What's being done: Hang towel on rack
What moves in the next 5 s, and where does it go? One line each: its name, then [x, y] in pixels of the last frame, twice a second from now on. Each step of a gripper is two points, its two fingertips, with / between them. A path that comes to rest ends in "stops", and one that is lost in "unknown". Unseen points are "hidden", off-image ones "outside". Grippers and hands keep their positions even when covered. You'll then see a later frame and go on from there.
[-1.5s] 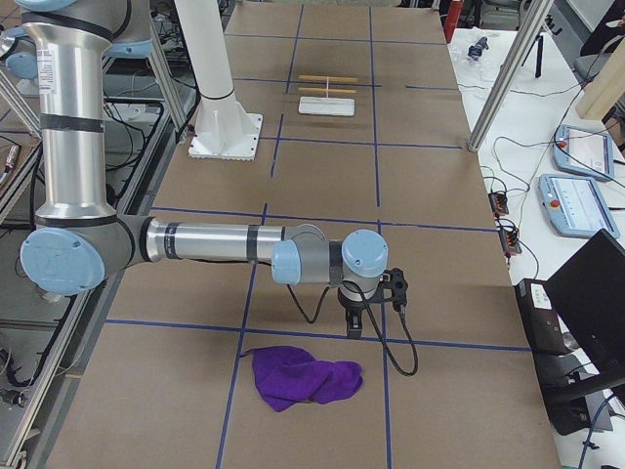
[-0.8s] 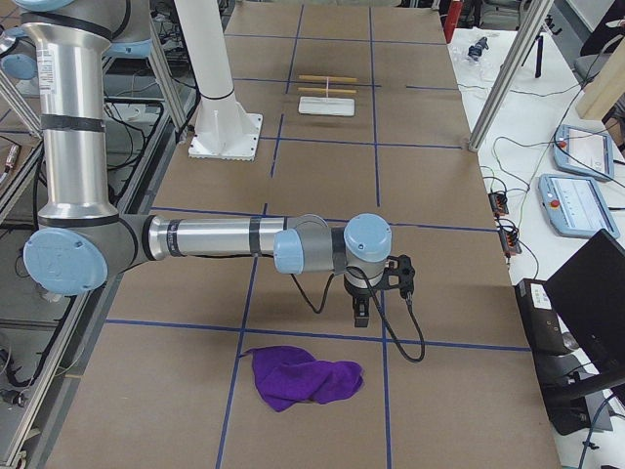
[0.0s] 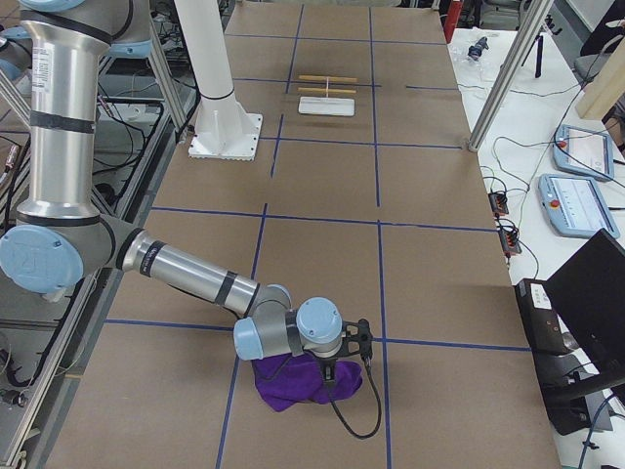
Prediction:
purple towel: [304, 377] [304, 377] [304, 377] [311, 372] [327, 344] [362, 264] [396, 174] [371, 136] [345, 99] [333, 82] [331, 81]
left gripper: [329, 386]/[329, 377] [321, 392]/[321, 382] [313, 398]/[313, 388] [315, 387]/[316, 384] [333, 349]/[334, 345] [368, 262]/[367, 259] [401, 168]/[399, 166] [373, 130]/[372, 128] [346, 92]/[346, 89] [333, 75]/[333, 72] [330, 75]/[330, 72]
right gripper: outside outside outside outside outside outside outside outside [373, 34]/[384, 26] [367, 42]/[378, 37] [356, 56]/[368, 55]

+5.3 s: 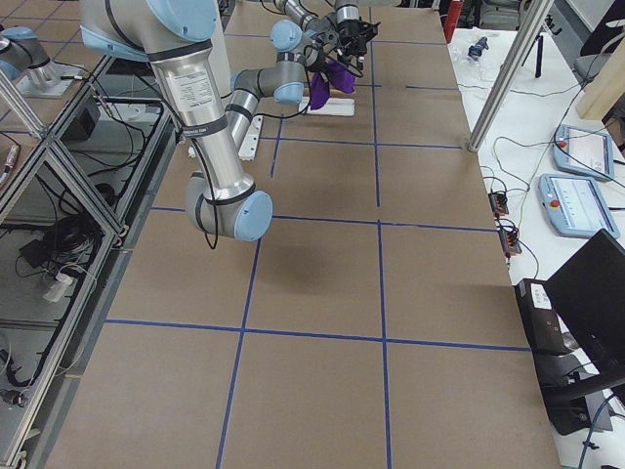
purple towel: [330, 81] [330, 80] [330, 79] [333, 83] [340, 90] [347, 98] [350, 93] [352, 82] [349, 75] [341, 75] [333, 74]
left gripper: [328, 74]/[328, 71] [327, 73]/[327, 70] [327, 74]/[328, 70] [325, 78]/[327, 74] [322, 85]/[325, 82] [319, 93]/[322, 89] [320, 115]/[323, 111] [323, 144]/[326, 140] [332, 177]/[336, 173] [350, 216]/[356, 211] [367, 255]/[375, 249]
right gripper: [349, 65]/[360, 67] [347, 65]/[358, 67] [346, 65]/[354, 66] [346, 66]/[352, 66] [346, 66]/[352, 66] [347, 66]/[352, 66] [352, 59]/[356, 58] [359, 47]/[363, 46] [358, 41]/[362, 39] [345, 42]/[348, 40] [332, 43]/[335, 41]

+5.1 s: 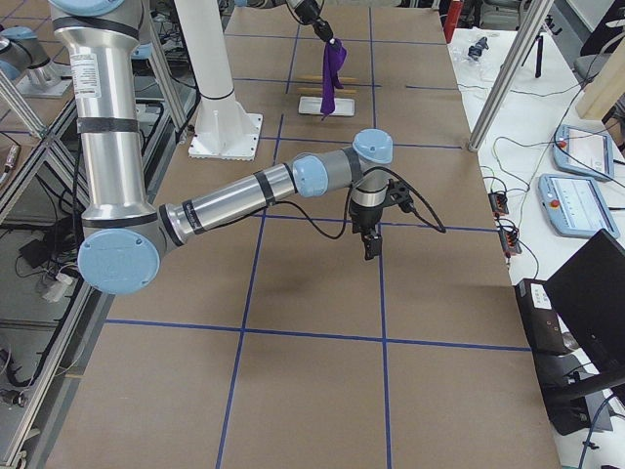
purple towel: [332, 74] [332, 75] [331, 77] [331, 78] [332, 81] [331, 89] stops
left gripper: [369, 260]/[378, 254] [369, 263]/[379, 258] [369, 267]/[379, 262] [369, 268]/[380, 264] [370, 267]/[381, 263] [371, 269]/[382, 265] [366, 286]/[374, 282] [358, 311]/[362, 307] [359, 322]/[361, 318] [359, 331]/[360, 326] [358, 332]/[359, 327]
right gripper: [330, 43]/[333, 41] [332, 44]/[335, 42] [333, 45]/[336, 43] [335, 47]/[338, 45] [337, 51]/[340, 49] [339, 55]/[343, 53] [348, 49]/[353, 48] [363, 38]/[367, 38] outside outside outside

